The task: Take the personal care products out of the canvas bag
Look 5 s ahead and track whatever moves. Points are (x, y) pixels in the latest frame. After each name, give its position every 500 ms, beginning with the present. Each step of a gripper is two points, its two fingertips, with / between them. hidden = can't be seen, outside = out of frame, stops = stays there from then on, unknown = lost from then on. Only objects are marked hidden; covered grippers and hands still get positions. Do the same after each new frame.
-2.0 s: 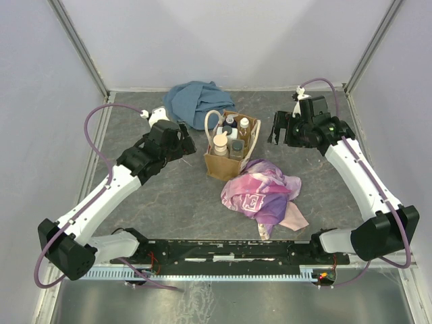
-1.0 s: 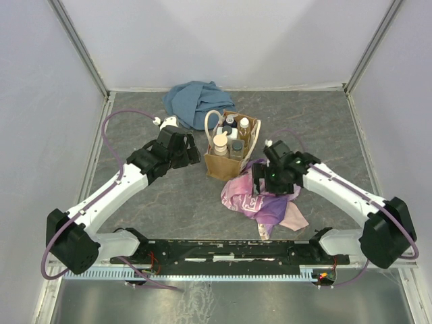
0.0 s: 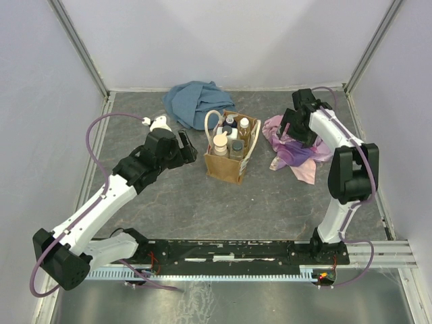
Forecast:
pink and purple cloth: (298, 145) (322, 146) (337, 148) stops
robot's right gripper: (282, 139)/(302, 147) (306, 141)/(323, 153) (319, 145)/(336, 159) (307, 135)/(327, 149) (257, 133)/(282, 133) (225, 127)/(249, 120) (225, 135)/(245, 131) (224, 137)/(244, 136) (236, 153)/(256, 152) (228, 150)/(248, 148) (231, 154)/(246, 152)

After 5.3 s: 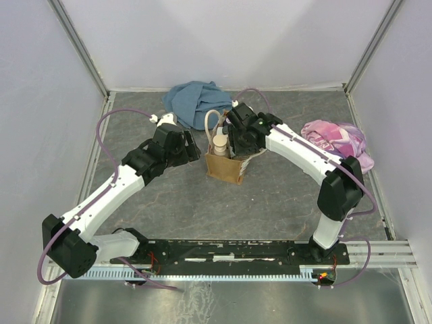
clear square bottle with dark cap: (236, 158) (244, 146) (269, 121) (282, 133) (284, 150) (281, 151) stops
robot's left gripper: (181, 157)/(199, 152) (181, 158)/(199, 153) (180, 158)/(199, 153) (180, 158)/(199, 153) (180, 160)/(198, 155) (183, 154)/(200, 150) (191, 142)/(209, 142) (199, 142)/(217, 143) (210, 142)/(227, 145) (216, 141)/(233, 143) (218, 136)/(230, 138)
robot's right gripper: (234, 155)/(247, 153) (235, 136)/(248, 133) (268, 99)/(283, 99) (286, 118)/(300, 118) (280, 138)/(293, 139) (274, 134)/(297, 137) (279, 114)/(304, 118) (280, 118)/(306, 122) (280, 120)/(305, 124) stops

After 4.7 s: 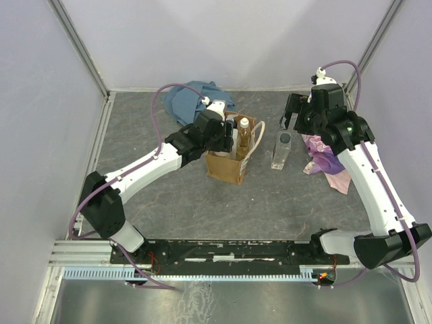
beige pump bottle: (220, 153) (220, 153) (220, 153) (220, 153) (220, 153) (222, 145) (214, 134) (195, 133) (170, 142) (172, 157) (173, 161)
robot's left gripper: (217, 140)/(232, 143) (218, 136)/(230, 139) (216, 135)/(231, 138) (216, 138)/(230, 141) (217, 139)/(229, 141) (218, 129)/(231, 132) (210, 106)/(225, 109) (193, 101)/(209, 103) (159, 115)/(174, 114) (164, 136)/(177, 135) (166, 139)/(180, 138)
robot's right gripper: (282, 121)/(307, 125) (282, 122)/(307, 126) (282, 123)/(307, 127) (282, 124)/(307, 128) (282, 124)/(307, 128) (282, 126)/(307, 129) (282, 127)/(307, 130) (282, 126)/(307, 130) (281, 127)/(306, 130) (272, 129)/(295, 132) (239, 132)/(258, 128)

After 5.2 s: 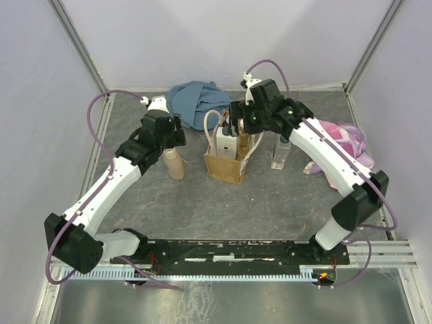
white bottle with dark cap: (226, 145) (226, 145) (226, 145) (226, 135) (227, 114) (258, 116) (288, 126) (288, 136) stops
robot's left gripper: (163, 136)/(182, 134) (161, 128)/(181, 125) (159, 130)/(180, 127) (159, 129)/(180, 126) (159, 129)/(180, 126) (158, 129)/(179, 125) (159, 129)/(180, 126) (176, 124)/(195, 122) (207, 121)/(225, 121) (223, 132)/(239, 132) (219, 133)/(236, 134)
robot's right gripper: (228, 132)/(250, 128) (215, 136)/(237, 133) (216, 135)/(238, 134) (218, 135)/(238, 134) (217, 97)/(241, 95) (265, 73)/(290, 75) (281, 111)/(302, 113) (280, 122)/(301, 126) (279, 117)/(302, 122) (288, 102)/(313, 108) (264, 108)/(286, 111)

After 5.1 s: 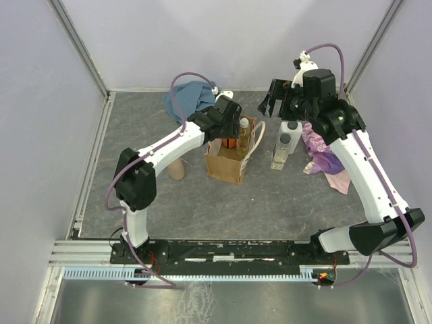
orange and navy bottle: (229, 133) (229, 133) (230, 131) (229, 135) (226, 126) (219, 105) (195, 114) (169, 125) (173, 136) (177, 143) (183, 130)
amber liquid bottle with white cap: (244, 136) (245, 136) (245, 134) (242, 134) (241, 132) (240, 132) (240, 132) (240, 132) (240, 134) (243, 132) (240, 116)
robot's left gripper: (219, 132)/(235, 133) (221, 131)/(237, 132) (223, 126)/(236, 127) (219, 131)/(233, 132) (216, 120)/(231, 121) (204, 93)/(221, 93) (169, 87)/(187, 85) (158, 118)/(174, 116) (161, 135)/(176, 133) (163, 141)/(180, 139) (160, 137)/(179, 133)
robot's right gripper: (260, 107)/(282, 109) (257, 102)/(279, 103) (241, 106)/(262, 109) (238, 118)/(257, 122) (244, 105)/(263, 109) (238, 101)/(257, 106) (227, 112)/(246, 113) (231, 125)/(250, 124) (234, 133)/(247, 131) (237, 127)/(250, 125) (233, 105)/(248, 102)

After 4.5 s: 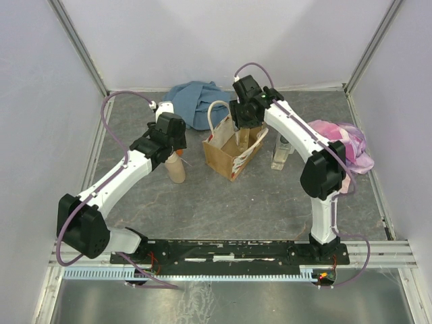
orange and navy bottle: (177, 144) (183, 131) (183, 129) (181, 130) (181, 130) (181, 130) (181, 130) (181, 132) (179, 126) (173, 123) (168, 132)
amber liquid bottle with white cap: (243, 133) (240, 118) (250, 102) (269, 105) (271, 113) stops
robot's left gripper: (163, 141)/(180, 139) (160, 137)/(180, 133) (159, 129)/(181, 125) (163, 122)/(182, 118) (167, 123)/(185, 119) (170, 117)/(188, 114) (174, 120)/(189, 118) (177, 123)/(189, 122) (172, 115)/(185, 114) (162, 123)/(176, 122) (157, 133)/(171, 131)
robot's right gripper: (237, 129)/(250, 126) (233, 105)/(248, 103) (250, 82)/(265, 81) (271, 87)/(284, 88) (267, 107)/(279, 107) (265, 108)/(286, 108) (272, 90)/(294, 90) (273, 96)/(295, 97) (273, 97)/(296, 97) (277, 94)/(300, 95) (259, 106)/(283, 104)

